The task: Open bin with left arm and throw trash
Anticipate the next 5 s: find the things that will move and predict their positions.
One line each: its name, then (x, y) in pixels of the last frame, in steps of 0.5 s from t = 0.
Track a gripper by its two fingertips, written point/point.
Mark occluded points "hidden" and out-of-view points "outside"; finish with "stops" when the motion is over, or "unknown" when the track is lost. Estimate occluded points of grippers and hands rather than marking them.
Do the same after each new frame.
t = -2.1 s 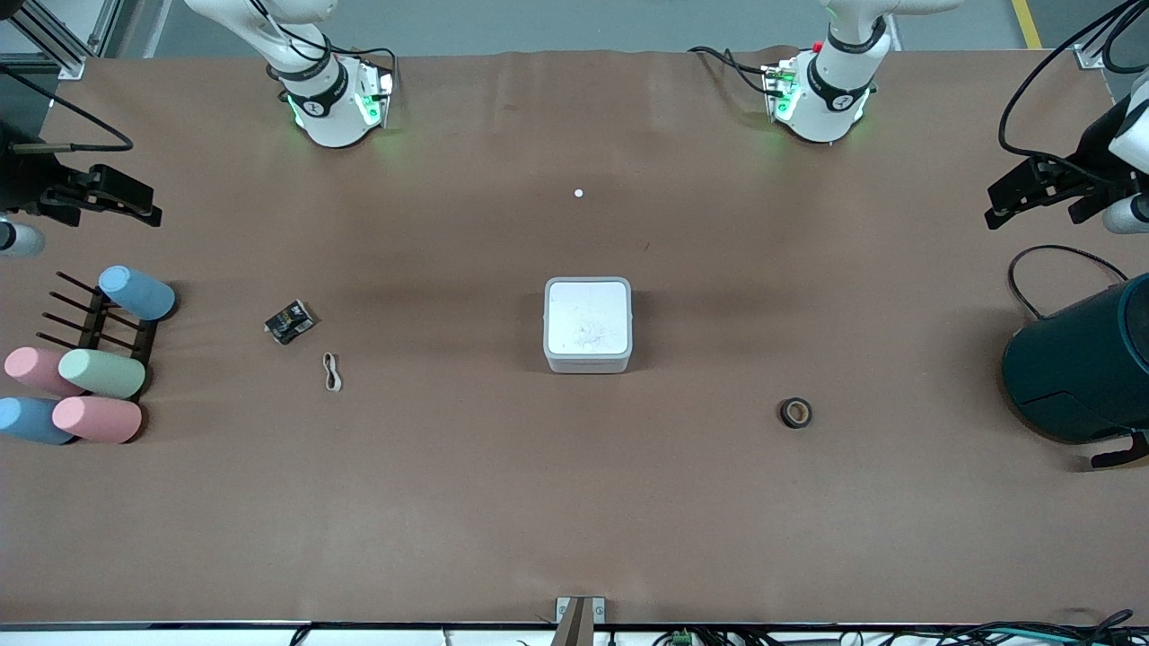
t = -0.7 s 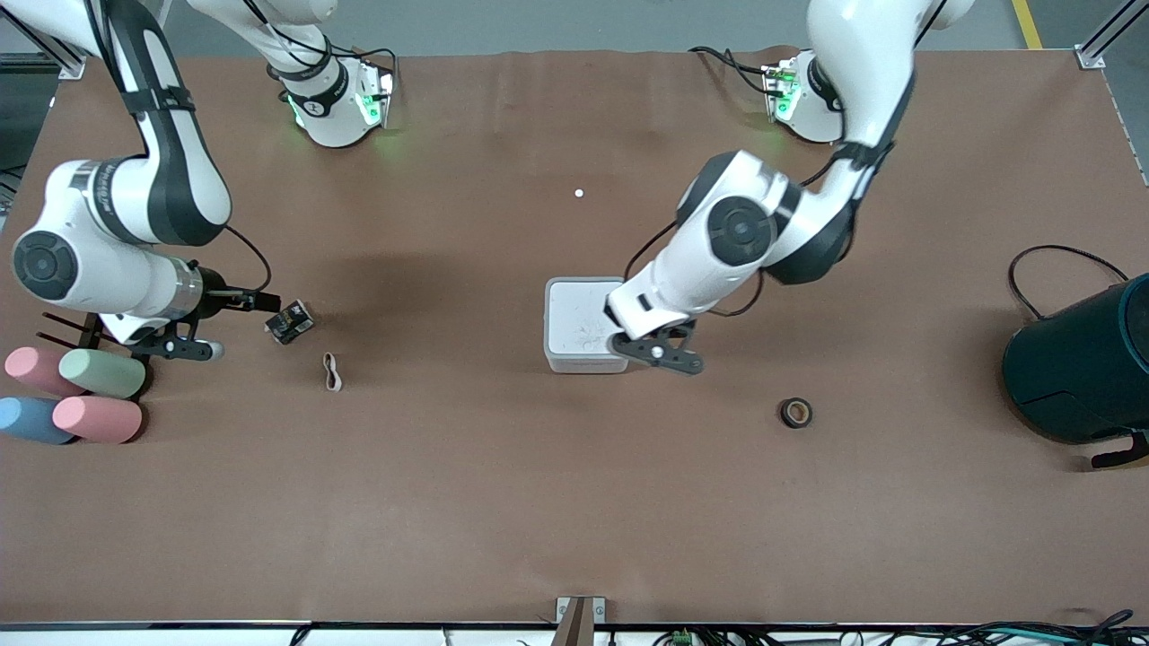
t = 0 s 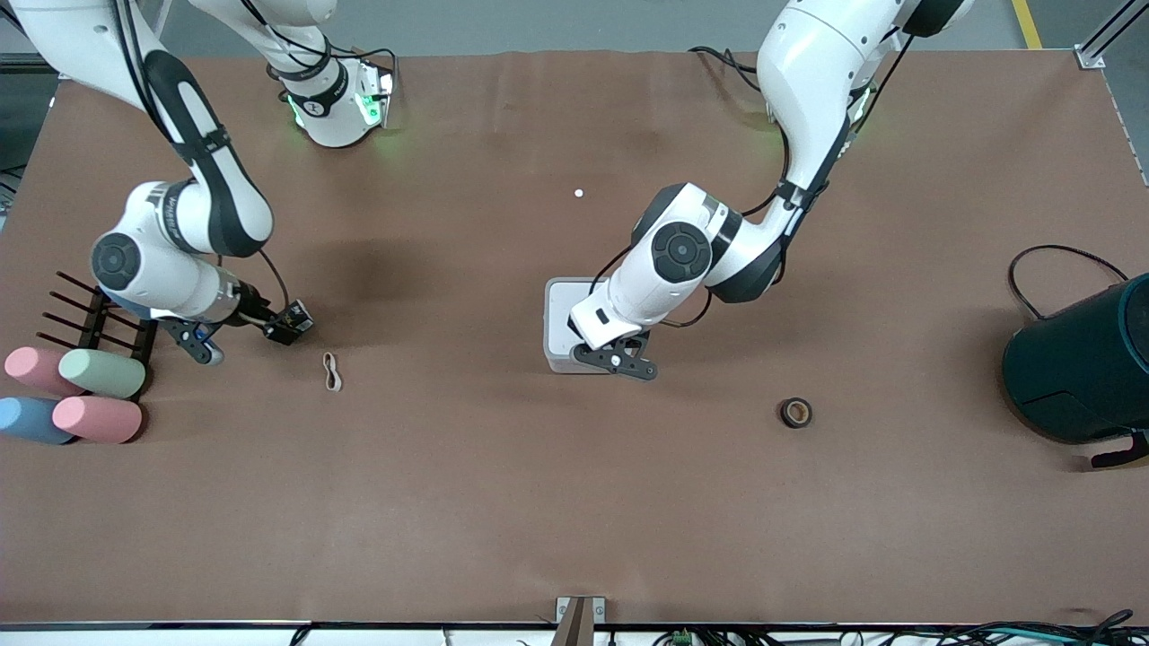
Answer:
small black packet: (289, 321) (289, 321) (289, 321) (295, 323) (366, 341) (497, 342) (526, 335) (555, 328) (572, 323) stops
robot's left gripper: (589, 345)/(590, 345) (634, 346)/(635, 346) (793, 400)/(820, 405) (778, 411)/(827, 421) (777, 409)/(817, 418) (780, 417)/(807, 422) (774, 413)/(801, 420) (745, 405)/(771, 411) (711, 391)/(738, 394) (653, 358)/(679, 358) (608, 329)/(634, 328)
robot's right gripper: (267, 307)/(296, 334) (278, 306)/(303, 335) (287, 310)/(309, 338) (289, 318)/(299, 329) (372, 334)/(381, 348) (510, 335)/(520, 349) (567, 320)/(582, 327) (572, 304)/(588, 308) (555, 301)/(589, 310) (508, 313)/(557, 332) (353, 345)/(402, 362)

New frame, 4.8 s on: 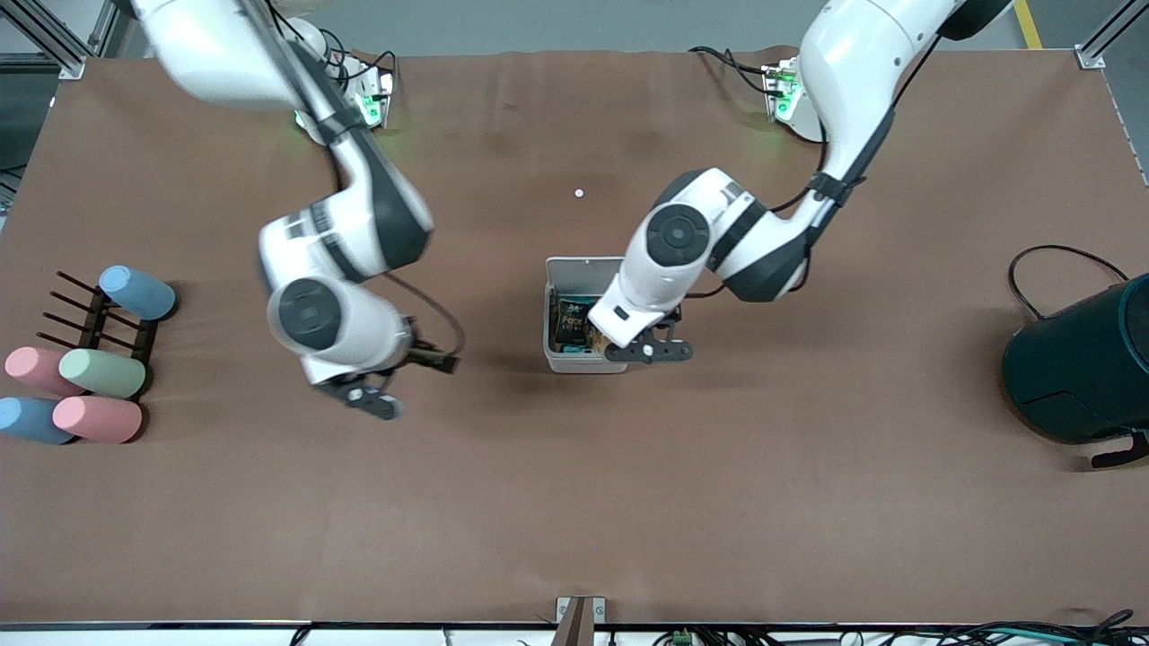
small white looped strip: hidden (332, 371) (332, 371) (332, 371) (335, 371) (337, 361) (435, 348) (554, 339) (598, 326) (607, 332) (608, 330)
robot's left gripper: (611, 331)/(637, 330) (608, 331)/(633, 329) (598, 332)/(648, 329) (643, 336)/(699, 330) (777, 337)/(842, 334) (939, 252)/(1018, 254) (1011, 227)/(1094, 225) stops
robot's right gripper: (398, 339)/(447, 360) (310, 350)/(358, 356) (306, 354)/(353, 354) (309, 361)/(353, 362) (329, 372)/(345, 374) (331, 364)/(334, 365) (417, 351)/(419, 353) (559, 340)/(561, 342) (600, 311)/(603, 313) (589, 307)/(610, 321) (524, 349)/(548, 372)

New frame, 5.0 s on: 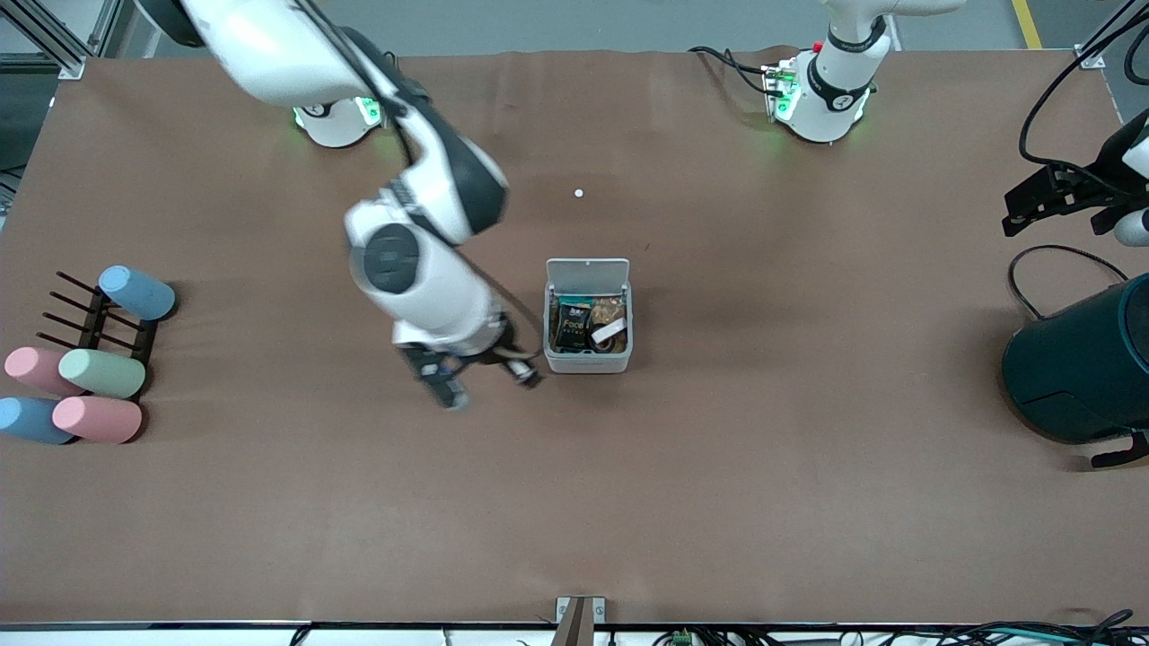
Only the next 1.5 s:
robot's right gripper: (510, 352)/(533, 377) (334, 288)/(363, 313) (157, 213)/(205, 221) (90, 189)/(156, 190)

